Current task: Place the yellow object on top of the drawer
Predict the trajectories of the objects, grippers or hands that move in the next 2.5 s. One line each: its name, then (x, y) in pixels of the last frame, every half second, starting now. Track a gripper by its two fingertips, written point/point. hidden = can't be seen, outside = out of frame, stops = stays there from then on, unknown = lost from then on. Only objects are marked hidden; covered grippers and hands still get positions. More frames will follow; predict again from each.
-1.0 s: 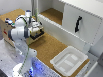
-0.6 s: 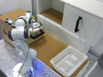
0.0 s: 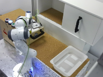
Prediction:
small yellow object: (30, 32) (30, 27) (29, 20) (29, 19) (29, 19) (30, 19)
gripper: (32, 30)/(29, 31) (31, 26)/(30, 27) (30, 18)/(28, 20) (30, 16)/(28, 17) (29, 17)/(28, 18) (30, 15)/(27, 18)

